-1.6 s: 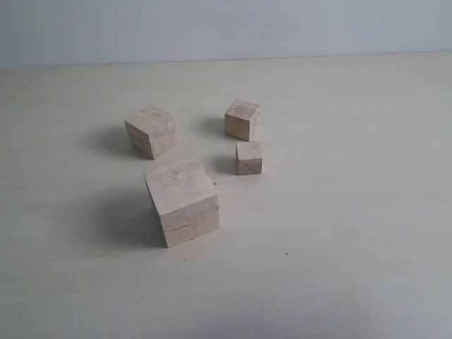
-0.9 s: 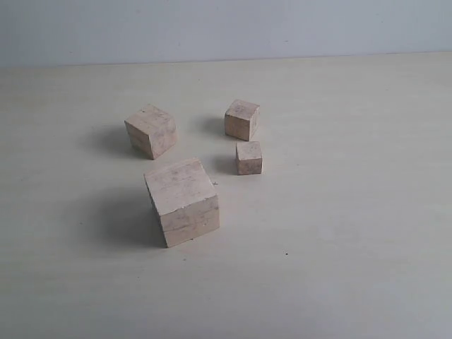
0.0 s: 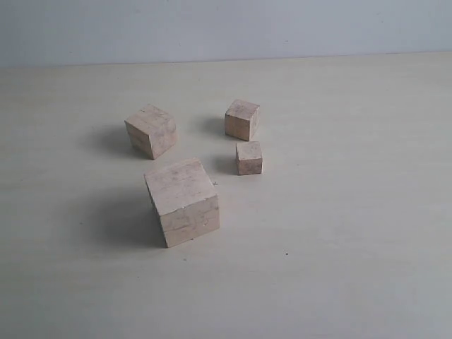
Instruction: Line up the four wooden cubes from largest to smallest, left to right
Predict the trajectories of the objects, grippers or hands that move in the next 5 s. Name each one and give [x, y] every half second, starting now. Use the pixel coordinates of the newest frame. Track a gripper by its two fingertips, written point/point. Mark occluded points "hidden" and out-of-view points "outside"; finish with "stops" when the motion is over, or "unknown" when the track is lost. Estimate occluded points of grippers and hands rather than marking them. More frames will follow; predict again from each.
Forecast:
largest wooden cube: [182, 202] [182, 202] [182, 202] [182, 202] [182, 202] [182, 202] [182, 202] [182, 202] [189, 202] [184, 184] [169, 157]
robot's right gripper: outside [328, 96]/[328, 96] [245, 107]/[260, 109] [132, 153]/[186, 136] [134, 147]/[192, 137] [150, 181]/[205, 168] [149, 174]/[201, 156] [137, 170]/[205, 151] [148, 208]/[212, 187] [162, 206]/[205, 172] [160, 179]/[173, 132]

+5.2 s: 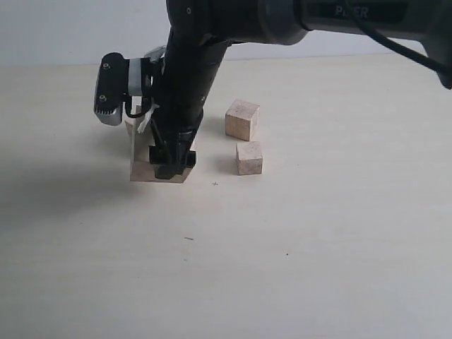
largest wooden cube: [162, 148] [158, 160] [154, 166] stops
robot's right gripper: [161, 176]/[165, 126] [148, 197]/[151, 146] [153, 195]/[159, 147] [151, 193]/[158, 145] [153, 196]/[159, 147] [150, 189]/[158, 137] [147, 178]/[156, 118] [151, 176]/[160, 115] [106, 107]/[149, 53] [116, 88]/[164, 47] [111, 85]/[163, 53]

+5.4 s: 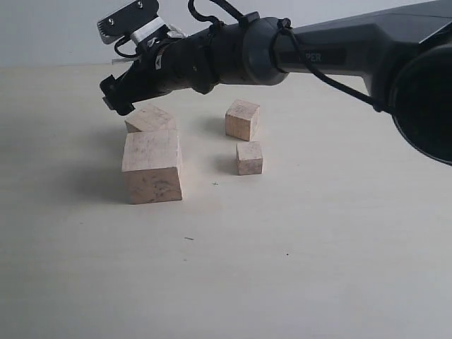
second-largest wooden cube: [151, 131] [151, 131] [151, 131] [151, 131] [151, 131] [151, 131] [151, 131] [152, 131] [153, 129] [179, 91] [216, 58]
robot's right gripper: [110, 94]/[160, 64] [114, 107]/[162, 77] [115, 114]/[162, 84] [121, 109]/[161, 84] [131, 111]/[167, 91] [95, 88]/[136, 71] [113, 108]/[151, 90] [122, 126]/[157, 108] [130, 128]/[158, 111] [123, 68]/[154, 48] [194, 40]/[217, 14]

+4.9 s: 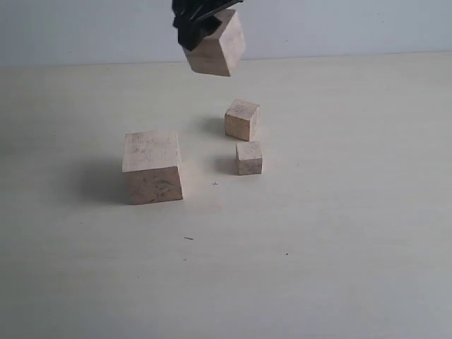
second-largest wooden cube: [214, 43] [226, 119] [215, 142] [204, 166] [199, 170] [197, 170] stops
robot's right gripper: [185, 47]/[209, 18] [208, 119]/[212, 91] [201, 161]/[200, 134] [193, 179]/[191, 153] [185, 174]/[187, 148] [182, 174]/[186, 150] [182, 175]/[186, 150] [180, 159]/[186, 132] [235, 145]/[247, 131] [228, 162]/[241, 150] [219, 172]/[232, 162]

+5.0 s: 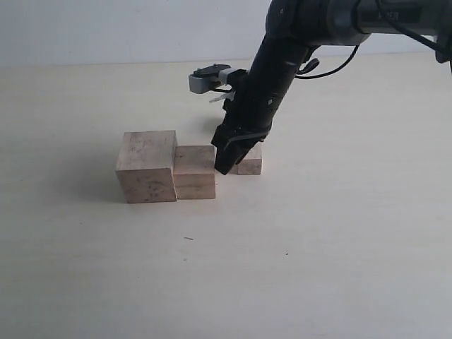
smallest wooden cube: [249, 157] [250, 157] [250, 157] [250, 157] [249, 157] [257, 155] [270, 151] stops
robot's right gripper: [219, 172]/[232, 162] [221, 170]/[234, 160] [232, 97]/[246, 82] [223, 119]/[236, 110] [222, 156]/[235, 148] [235, 157]/[248, 149] [272, 146]/[286, 138] [256, 120]/[271, 114] [230, 95]/[257, 69] [231, 134]/[251, 108] [237, 115]/[248, 94]

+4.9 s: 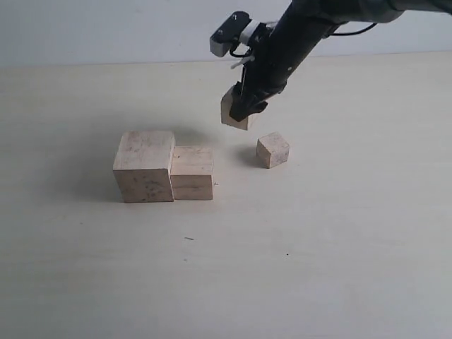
second-smallest wooden cube: [239, 109] [241, 131] [240, 170] [234, 169] [230, 172] [229, 174] stops
smallest wooden cube: [273, 150] [273, 150] hidden [273, 150] [273, 150] [273, 150] [273, 150] [273, 150] [273, 150] [277, 150] [290, 136]
robot's right gripper: [234, 120]/[249, 101] [243, 141]/[241, 118] [244, 180]/[240, 158] [236, 181]/[234, 157] [231, 185]/[229, 162] [230, 186]/[229, 163] [233, 164]/[236, 133] [263, 129]/[298, 115] [261, 156]/[294, 144] [267, 154]/[288, 146] [293, 144]/[300, 124]

